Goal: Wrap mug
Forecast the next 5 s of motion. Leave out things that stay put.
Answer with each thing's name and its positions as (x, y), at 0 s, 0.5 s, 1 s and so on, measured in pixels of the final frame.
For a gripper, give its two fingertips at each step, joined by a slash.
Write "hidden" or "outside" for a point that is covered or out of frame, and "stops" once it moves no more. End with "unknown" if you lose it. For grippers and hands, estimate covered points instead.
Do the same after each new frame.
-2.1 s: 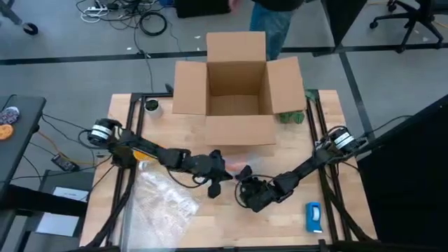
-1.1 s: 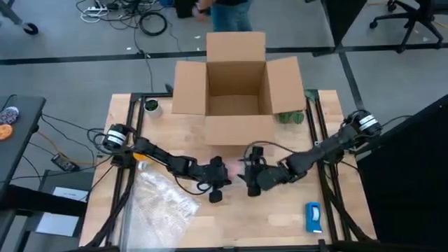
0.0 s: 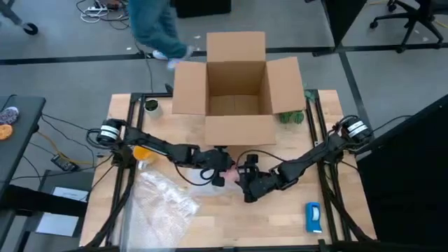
red mug: (230, 174) (231, 175) (229, 174) (228, 174) (229, 180) (229, 184) (229, 184) (230, 185) (230, 183) (230, 180) (228, 187)
bubble wrap sheet: (221, 179) (221, 180) (221, 179) (221, 179) (223, 185) (224, 189) (224, 190) (223, 190) (222, 188) (221, 185) (220, 190)
left gripper: (234, 165)/(232, 162) (234, 165)/(232, 162) (237, 169)/(234, 164) (234, 168)/(231, 163) (225, 178)/(224, 171) (219, 190)/(218, 182) (216, 196)/(215, 188) (213, 202)/(211, 194) (212, 198)/(210, 192) (212, 192)/(210, 187) (207, 194)/(206, 191)
right gripper: (235, 183)/(237, 169) (236, 190)/(239, 177) (238, 192)/(242, 180) (241, 199)/(244, 188) (255, 194)/(255, 183) (258, 187)/(260, 175) (251, 187)/(257, 172) (243, 187)/(253, 169) (236, 187)/(249, 170) (230, 188)/(244, 172) (228, 198)/(245, 183)

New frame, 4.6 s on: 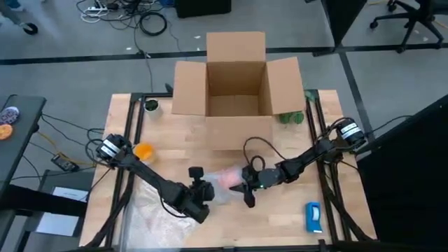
red mug: (230, 180) (227, 188) (229, 195) (234, 196) (240, 192) (252, 194) (258, 194) (261, 194) (263, 189) (266, 181) (266, 181)
bubble wrap sheet: (221, 185) (220, 191) (218, 197) (221, 198) (230, 194) (242, 196) (249, 197) (253, 197) (254, 191) (252, 181) (251, 179)
left gripper: (212, 191)/(210, 186) (206, 195)/(205, 192) (200, 203)/(199, 201) (198, 210)/(197, 208) (201, 209)/(200, 207) (222, 208)/(221, 205) (234, 203)/(233, 199) (240, 195)/(240, 192) (240, 192)/(240, 189) (236, 192)/(235, 190) (237, 195)/(236, 192)
right gripper: (229, 188)/(244, 173) (228, 201)/(246, 185) (232, 210)/(250, 195) (236, 213)/(252, 198) (238, 206)/(248, 192) (245, 207)/(247, 192) (249, 206)/(248, 193) (251, 203)/(249, 193) (252, 200)/(251, 190) (254, 195)/(252, 185) (252, 195)/(250, 186)

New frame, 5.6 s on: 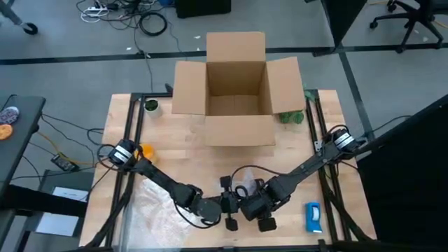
red mug: (261, 194) (260, 194) (263, 195) (265, 197) (259, 190) (237, 185) (230, 185) stops
bubble wrap sheet: (252, 192) (252, 193) (254, 193) (254, 194) (245, 183) (230, 183) (232, 185) stops
left gripper: (248, 203)/(247, 196) (249, 206)/(247, 198) (250, 203)/(249, 199) (250, 202)/(249, 198) (249, 196)/(248, 193) (221, 185)/(220, 181) (239, 189)/(238, 186) (247, 193)/(246, 190) (246, 194)/(245, 192) (246, 192)/(245, 190) (247, 190)/(245, 188)
right gripper: (242, 202)/(242, 197) (244, 199)/(244, 194) (249, 197)/(250, 193) (249, 200)/(250, 195) (242, 196)/(242, 192) (224, 185)/(225, 181) (236, 195)/(238, 188) (255, 210)/(257, 203) (278, 217)/(281, 207) (274, 208)/(278, 198) (266, 200)/(268, 194)

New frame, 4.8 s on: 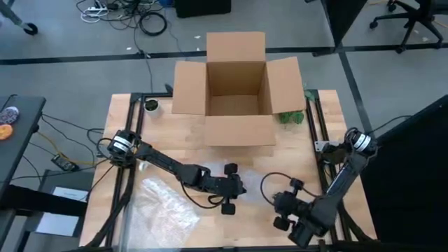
bubble wrap sheet: (235, 185) (232, 183) (230, 181) (229, 181) (229, 182) (230, 184) (231, 185) (230, 187) (230, 188) (225, 186) (224, 183)
left gripper: (247, 192)/(246, 190) (246, 188)/(244, 185) (223, 178)/(222, 174) (210, 173)/(209, 167) (213, 174)/(212, 169) stops
right gripper: (274, 204)/(276, 197) (255, 195)/(255, 190) (249, 190)/(250, 186) (243, 188)/(245, 183) (238, 188)/(239, 183) (235, 188)/(237, 184) (245, 192)/(247, 188) (237, 191)/(240, 188) (243, 195)/(244, 193) (233, 197)/(234, 194) (232, 190)/(233, 186)

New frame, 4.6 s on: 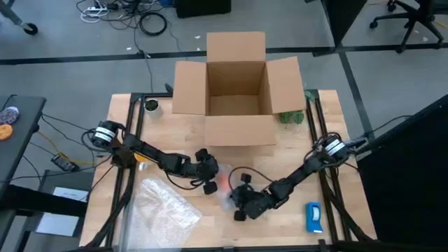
red mug: (223, 183) (223, 180) (224, 180) (227, 180) (228, 181) (226, 182) (225, 179) (227, 181) (232, 185) stops
bubble wrap sheet: (223, 185) (224, 183) (226, 182) (229, 183) (230, 184) (226, 185) (225, 183) (228, 184) (233, 187) stops
right gripper: (230, 197)/(231, 194) (233, 188)/(234, 184) (239, 186)/(240, 181) (247, 187)/(249, 183) (251, 189)/(253, 185) (237, 193)/(238, 189) (234, 189)/(236, 185) (240, 189)/(242, 185) (253, 194)/(255, 192) (239, 188)/(241, 185) (239, 188)/(241, 185)

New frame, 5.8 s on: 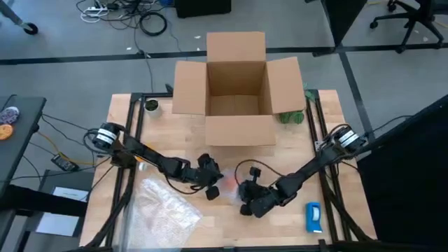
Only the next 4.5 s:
red mug: (230, 183) (234, 189) (230, 184) (229, 183) (238, 188) (243, 186) (245, 182) (249, 182) stops
bubble wrap sheet: (230, 185) (234, 191) (230, 187) (230, 184) (236, 189) (240, 188) (242, 184) (247, 184) stops
left gripper: (224, 176)/(223, 174) (221, 178)/(219, 176) (218, 179)/(216, 176) (216, 179)/(215, 176) (217, 180)/(216, 177) (229, 179)/(227, 177) (239, 182)/(238, 180) (243, 185)/(243, 183) stops
right gripper: (239, 190)/(241, 185) (246, 196)/(249, 190) (239, 192)/(241, 187) (238, 186)/(240, 178) (247, 187)/(248, 177) (251, 184)/(252, 173) (253, 180)/(254, 171) (257, 182)/(258, 173) (261, 188)/(262, 178) (256, 196)/(258, 187)

